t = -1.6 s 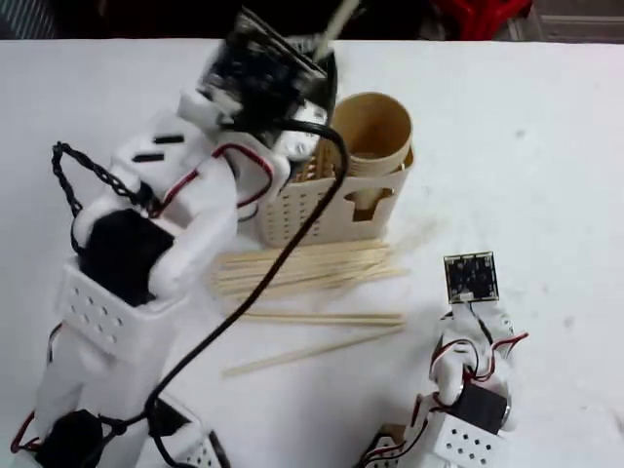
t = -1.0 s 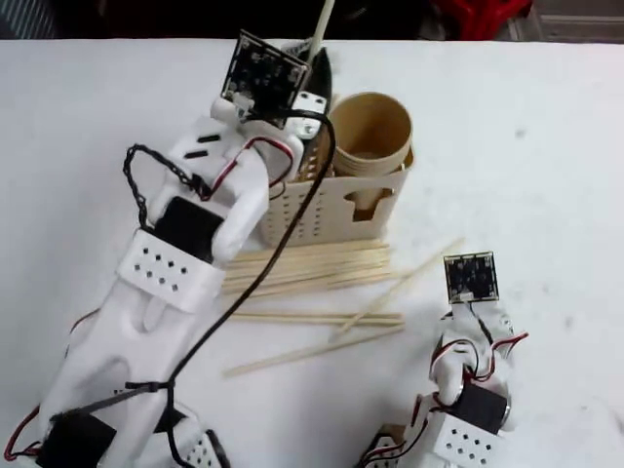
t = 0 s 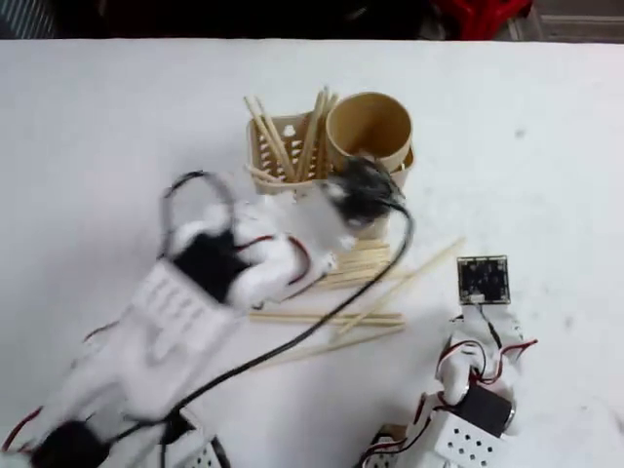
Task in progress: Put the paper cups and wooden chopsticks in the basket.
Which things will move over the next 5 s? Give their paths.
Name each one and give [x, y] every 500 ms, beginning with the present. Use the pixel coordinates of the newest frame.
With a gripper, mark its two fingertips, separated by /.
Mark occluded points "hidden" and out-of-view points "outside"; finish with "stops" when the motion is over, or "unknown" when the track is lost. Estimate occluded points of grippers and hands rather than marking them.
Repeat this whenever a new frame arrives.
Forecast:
wooden chopstick: [398, 289] [398, 289] [398, 289] [399, 288] [400, 288] [400, 288] [399, 286] [398, 286] [398, 286] [391, 273] [386, 265]
wooden chopstick: [314, 351] [314, 351] [314, 351] [314, 351] [314, 351] [314, 351] [314, 351] [313, 347] [311, 340] [307, 315] [306, 303]
wooden chopstick: [314, 319] [314, 319] [314, 319] [314, 319] [314, 319] [314, 319] [314, 317] [314, 316] [314, 316] [310, 304] [308, 298]
left gripper: [349, 226]/[333, 210] [353, 264]/[343, 244] [357, 295]/[351, 274] [346, 279]/[340, 259] [320, 299]/[317, 278] [305, 319]/[304, 299] [293, 312]/[291, 293] [277, 317]/[275, 299] [264, 333]/[260, 316] [249, 328]/[243, 310] [235, 303]/[228, 287]
right gripper: [472, 320]/[484, 320] [482, 323]/[494, 324] [490, 326]/[502, 327] stops

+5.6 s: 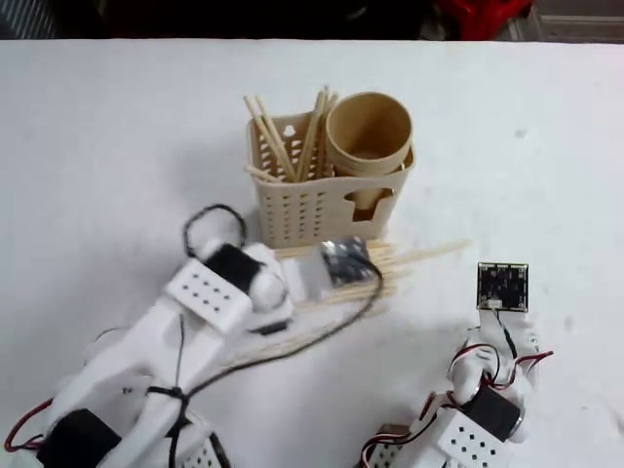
wooden chopstick: [300, 339] [299, 339] [298, 336] [303, 315] [324, 195] [332, 114] [314, 125] [309, 146] stops
left gripper: [287, 297]/[280, 279] [300, 326]/[294, 305] [298, 335]/[294, 317] [300, 317]/[298, 308] [322, 203]/[316, 196] [329, 112]/[317, 106] [308, 90]/[290, 85] [287, 136]/[265, 128] [326, 230]/[312, 215] [339, 276]/[330, 257] [339, 276]/[333, 260]

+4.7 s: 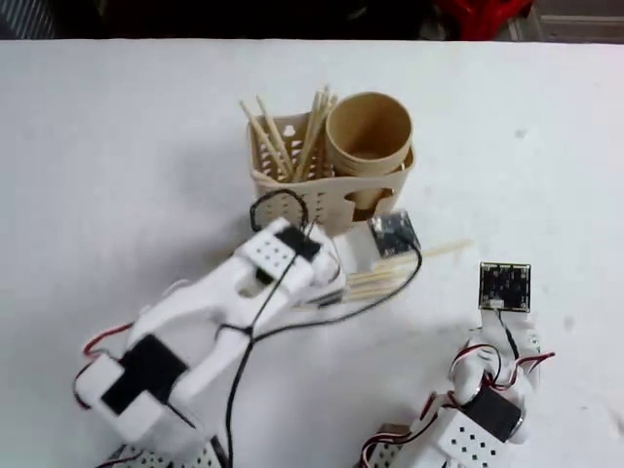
wooden chopstick: [385, 263] [387, 260] [387, 255] [286, 273] [201, 284] [173, 291] [168, 295] [167, 295] [175, 258] [204, 176] [257, 92]
wooden chopstick: [302, 271] [302, 271] [302, 268] [251, 276] [204, 285] [189, 291] [186, 296] stops
wooden chopstick: [302, 259] [302, 259] [302, 259] [298, 259] [284, 259] [277, 259] [277, 259] [281, 264] [288, 270] stops
wooden chopstick: [302, 265] [302, 265] [302, 265] [298, 265] [283, 265] [275, 265] [275, 265] [279, 268] [286, 272] stops
left gripper: [337, 281]/[330, 261] [340, 272]/[335, 258] [334, 264]/[331, 256] [252, 279]/[249, 272] [187, 288]/[184, 281] [176, 291]/[172, 283] [185, 291]/[181, 281] [190, 287]/[185, 279] [189, 253]/[185, 246] [207, 166]/[200, 160] [258, 60]/[248, 55]

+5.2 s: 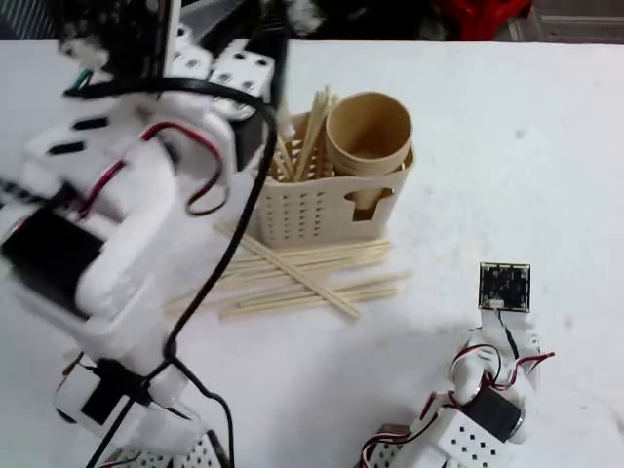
wooden chopstick: [278, 58] [307, 58] [314, 132] [316, 168] [317, 190] stops
wooden chopstick: [185, 297] [185, 297] [185, 297] [185, 297] [185, 297] [185, 297] [185, 297] [183, 297] [177, 289] [166, 239] [214, 112]
left gripper: [279, 18]/[267, 14] [318, 18]/[305, 14] [317, 15]/[289, 6] [220, 130]/[197, 116] [167, 241]/[151, 223] [192, 286]/[179, 268] [198, 290]/[186, 273] [199, 290]/[191, 279] [193, 282]/[189, 275] [176, 233]/[170, 227] [223, 102]/[212, 97]

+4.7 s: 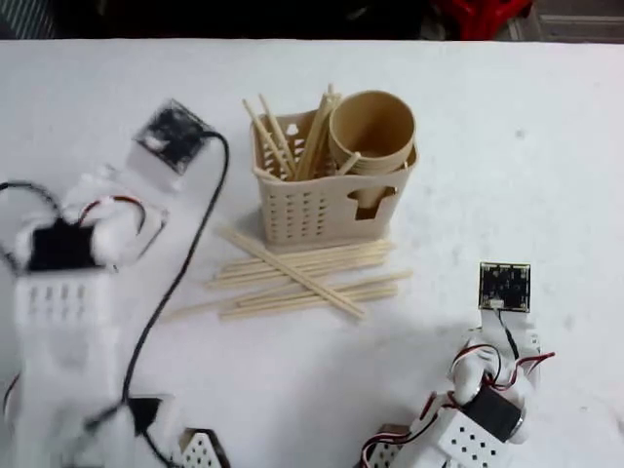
wooden chopstick: [161, 200] [250, 54] [312, 44] [304, 47] [312, 144] stops
left gripper: [167, 197]/[160, 191] [260, 39]/[247, 34] [323, 27]/[311, 25] [315, 29]/[297, 25] [161, 60]/[132, 58] [101, 177]/[80, 181] [110, 202]/[92, 207] stops
right gripper: [489, 326]/[501, 327] [489, 326]/[501, 327] [489, 326]/[501, 327] [489, 326]/[501, 327] [489, 326]/[501, 327] [425, 308]/[439, 302] [275, 275]/[287, 252] [285, 286]/[294, 261] [287, 284]/[295, 263] [291, 273]/[294, 265] [294, 274]/[298, 267]

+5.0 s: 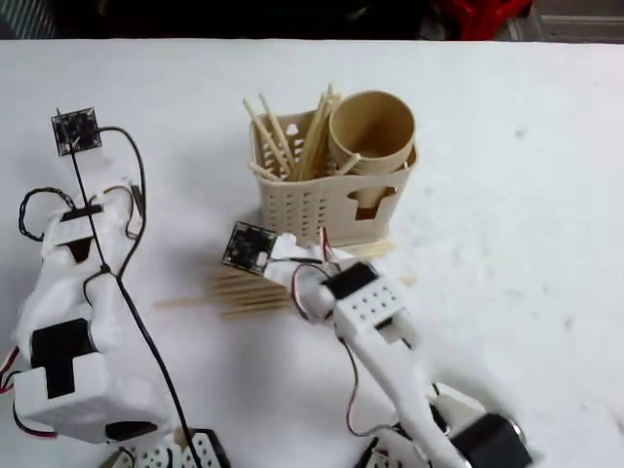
wooden chopstick: [300, 271] [277, 220] [255, 110] [261, 97] [288, 113] [277, 158] stops
wooden chopstick: [297, 274] [271, 224] [252, 112] [260, 99] [296, 121] [322, 192] stops
left gripper: [111, 202]/[93, 207] [111, 202]/[93, 207] [111, 202]/[93, 207] [111, 202]/[93, 207] [111, 202]/[93, 207] [115, 202]/[97, 205] [135, 201]/[118, 196] [154, 200]/[139, 187] [246, 288]/[240, 271] [286, 284]/[281, 266] [327, 280]/[322, 261]
right gripper: [294, 274]/[298, 267] [276, 230]/[282, 223] [249, 112]/[260, 105] [236, 69]/[251, 63] [288, 110]/[309, 102] [318, 144]/[370, 121] [375, 227]/[412, 210] [431, 310]/[454, 298] [441, 310]/[460, 300] [438, 312]/[457, 303] [435, 314]/[453, 305]

